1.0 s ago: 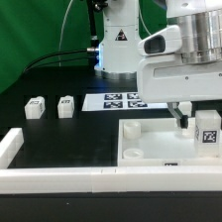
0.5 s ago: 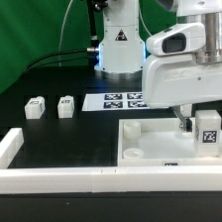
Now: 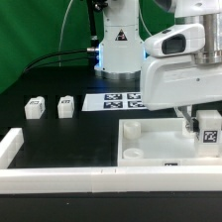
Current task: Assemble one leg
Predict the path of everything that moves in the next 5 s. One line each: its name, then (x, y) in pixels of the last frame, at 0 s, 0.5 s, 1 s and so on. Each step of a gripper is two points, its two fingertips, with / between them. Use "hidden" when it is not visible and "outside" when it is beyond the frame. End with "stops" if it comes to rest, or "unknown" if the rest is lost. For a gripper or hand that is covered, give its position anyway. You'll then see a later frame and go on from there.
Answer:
gripper: (194, 131)/outside (200, 130)/(219, 127) (197, 129)/(217, 129) (199, 128)/(215, 131) (204, 127)/(214, 132) (203, 126)/(216, 134) (195, 126)/outside (190, 129)/outside (189, 131)/outside (190, 132)/outside (200, 130)/(218, 128)

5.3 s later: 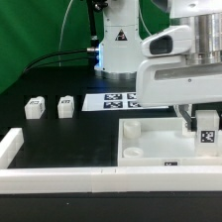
white table leg with marker tags: (207, 134) (205, 134) (206, 134) (207, 134) (207, 134) (207, 134) (207, 134) (207, 134) (206, 134) (202, 135) (191, 135)
white square tabletop: (168, 143) (168, 143) (168, 143) (168, 143) (168, 143) (168, 143) (168, 143) (167, 143) (167, 143) (165, 143) (159, 141)
gripper: (197, 130)/(217, 129) (196, 128)/(214, 130) (201, 127)/(211, 132) (203, 126)/(212, 132) (191, 125)/(220, 133) (184, 128)/outside (187, 130)/outside (190, 130)/outside (197, 129)/(216, 127) (195, 129)/(216, 129) (178, 129)/(196, 132)

